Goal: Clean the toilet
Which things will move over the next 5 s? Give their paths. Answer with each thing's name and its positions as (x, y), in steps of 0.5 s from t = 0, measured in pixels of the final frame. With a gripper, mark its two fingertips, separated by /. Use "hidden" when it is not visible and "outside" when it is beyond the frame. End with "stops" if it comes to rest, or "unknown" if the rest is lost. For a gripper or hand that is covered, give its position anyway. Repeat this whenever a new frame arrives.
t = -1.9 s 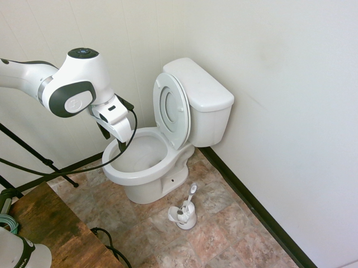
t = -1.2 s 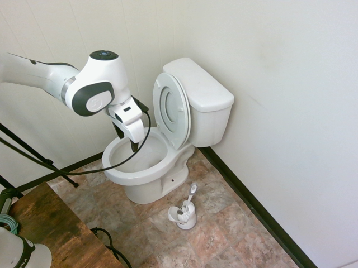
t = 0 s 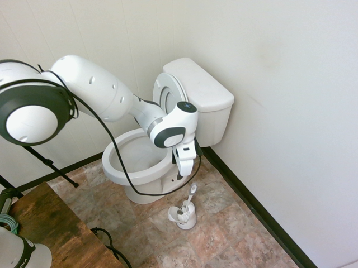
white toilet brush: (187, 204) (187, 204) (187, 204) (187, 204) (187, 204) (187, 204) (187, 204) (186, 201) (184, 190) (177, 171) (163, 141)
robot gripper: (174, 164)/(178, 179) (181, 173)/(185, 189) (185, 176)/(188, 192) (188, 179)/(191, 194) (188, 180)/(191, 194) (190, 183)/(191, 192) (192, 186)/(192, 190) (191, 184)/(192, 187) (186, 171)/(187, 174) (176, 147)/(177, 150) (156, 112)/(158, 115)

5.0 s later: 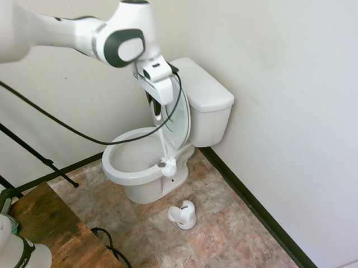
white toilet brush: (163, 141) (140, 121) (136, 122) (142, 133) (147, 135) (145, 138) (136, 143) (135, 149) (145, 153) (154, 148) (153, 140)
robot gripper: (156, 112)/(158, 115) (132, 96)/(134, 99) (128, 100)/(130, 103) (135, 112)/(137, 115) (139, 116)/(141, 118) (137, 119)/(139, 121) (127, 124)/(129, 126) (127, 132)/(129, 134) (139, 137)/(141, 140) (149, 131)/(151, 134) (146, 120)/(148, 122)

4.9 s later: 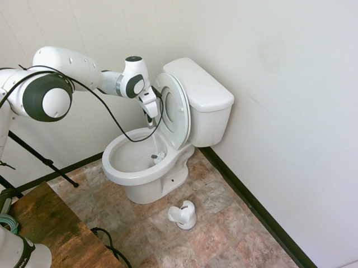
white toilet brush: (155, 140) (146, 138) (140, 134) (141, 129) (158, 145) (168, 165) (170, 181) (174, 191) (179, 197) (183, 202) (183, 204)
robot gripper: (149, 121)/(150, 123) (140, 117)/(142, 119) (133, 111)/(135, 113) (133, 104)/(135, 106) (150, 119)/(152, 122) (162, 141)/(164, 144) (167, 160)/(169, 163) (173, 172)/(174, 175) (178, 179)/(180, 183) (183, 186)/(184, 190) (185, 189)/(186, 193)

